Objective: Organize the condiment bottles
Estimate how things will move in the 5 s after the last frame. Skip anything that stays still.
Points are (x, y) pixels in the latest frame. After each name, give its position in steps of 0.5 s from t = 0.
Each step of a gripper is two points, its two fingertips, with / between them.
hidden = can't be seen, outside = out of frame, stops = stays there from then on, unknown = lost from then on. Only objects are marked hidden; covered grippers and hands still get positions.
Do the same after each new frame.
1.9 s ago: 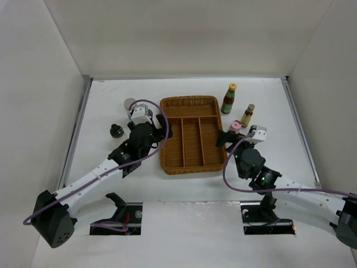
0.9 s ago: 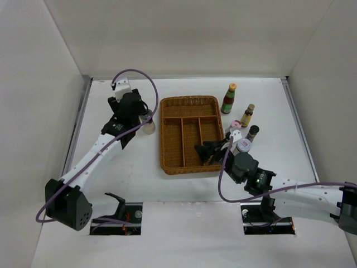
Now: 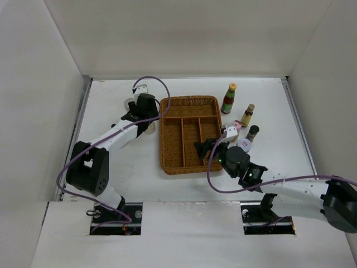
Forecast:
salt grinder with dark clear cap: (147, 122) hidden (171, 104) stops
short jar with white lid: (242, 149) (242, 149) (242, 149) (242, 149) hidden (242, 149) (242, 149) (239, 145) (209, 119) (191, 106) (192, 107)
robot's left gripper: (141, 117)/(153, 114) (146, 102)/(161, 100) (164, 96)/(177, 95) (165, 102)/(183, 101) (154, 94)/(174, 89) (167, 139)/(175, 139) (158, 138)/(167, 137) (152, 138)/(167, 136) (149, 138)/(163, 135) stops
robot's right gripper: (194, 142)/(206, 139) (194, 143)/(205, 140) (197, 140)/(206, 138) (200, 137)/(213, 135) (219, 134)/(226, 134) (237, 136)/(254, 142) (236, 141)/(251, 145) (239, 141)/(253, 145) (201, 104)/(214, 104) (187, 100)/(199, 99) (186, 100)/(201, 99)

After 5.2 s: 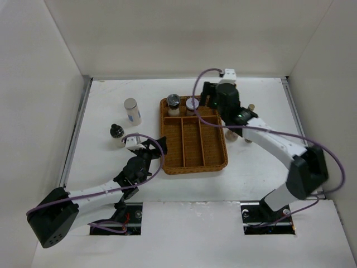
spice jar with pink cap: (234, 130) (234, 130) (234, 129) (223, 119) (207, 106) stops
green-labelled sauce bottle with yellow cap: (229, 99) (229, 99) (229, 99) (229, 99) (229, 99) (229, 99) (229, 99) (229, 99) (230, 98) (229, 99) (217, 109)
robot's right gripper: (202, 94)/(218, 95) (231, 117)/(247, 120) (232, 123)/(241, 124) (223, 90)/(233, 91) (204, 99)/(213, 99) (204, 96)/(218, 96) (231, 79)/(246, 81) (230, 83)/(239, 84) (230, 85)/(237, 86) (241, 71)/(249, 72) (213, 96)/(221, 96)

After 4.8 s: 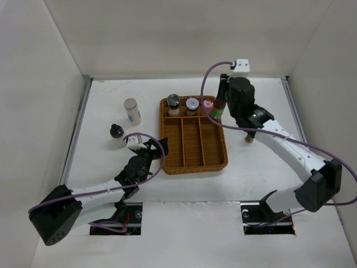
green-labelled sauce bottle with yellow cap: (220, 104) (210, 117) stops
small yellow-labelled bottle: hidden (247, 116) (247, 116) (247, 116) (248, 115) (231, 121) (217, 138) (212, 140) stops
small dark spice jar with black cap: (252, 134) hidden hidden (252, 134) (252, 134) hidden (252, 134) (252, 134) (252, 134) (252, 134) (241, 117)
robot's right gripper: (221, 84)/(229, 84) (208, 104)/(216, 103) (207, 103)/(222, 102) (246, 101)/(260, 106) (251, 104)/(257, 106) (235, 110)/(241, 111) (216, 129)/(222, 129) (209, 131)/(222, 130) (250, 123)/(263, 130) (251, 127)/(259, 131) (241, 109)/(251, 112)

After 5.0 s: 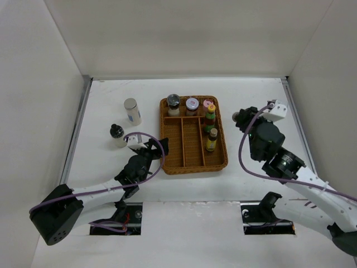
small dark spice jar with black cap: (240, 116) hidden hidden hidden (190, 123) stops
tall white shaker with silver lid: (132, 112) (132, 112) (132, 112) (132, 112) (132, 112) (132, 112) hidden (132, 112) hidden (161, 109) hidden
robot's left gripper: (152, 140)/(167, 138) (150, 138)/(164, 135) (150, 139)/(164, 135) (150, 139)/(164, 136) (149, 138)/(162, 135) (127, 119)/(138, 113) (123, 109)/(140, 102) (124, 109)/(138, 103) (124, 98)/(137, 93) (162, 108)/(175, 107) (167, 118)/(180, 117)
robot's right gripper: (241, 109)/(251, 112) (179, 111)/(188, 109) (183, 113)/(192, 112) (185, 119)/(193, 118) (182, 115)/(198, 113) (200, 114)/(204, 113) (196, 132)/(209, 129) (194, 131)/(207, 128) (195, 131)/(207, 128) (203, 127)/(215, 126) (203, 128)/(216, 126)

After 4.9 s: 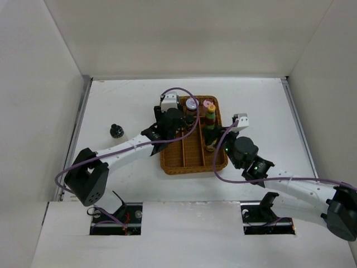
squat white bottle with black knob cap: (119, 136) (119, 136) (119, 136) hidden hidden hidden hidden hidden (174, 148) stops
robot's left gripper: (166, 116)/(179, 115) (163, 117)/(182, 115) (125, 119)/(142, 112) (108, 138)/(123, 129) (110, 135)/(123, 127) (113, 134)/(125, 127) (156, 139)/(169, 138) (167, 143)/(180, 144) (156, 133)/(178, 131) (121, 134)/(140, 123) (127, 134)/(146, 124)
robot's right gripper: (203, 128)/(215, 126) (204, 128)/(216, 126) (203, 128)/(216, 126) (203, 128)/(216, 127) (200, 131)/(213, 129) (200, 131)/(213, 129) (202, 129)/(215, 128) (206, 126)/(219, 125) (209, 125)/(226, 125) (226, 121)/(243, 125) (238, 118)/(253, 125)

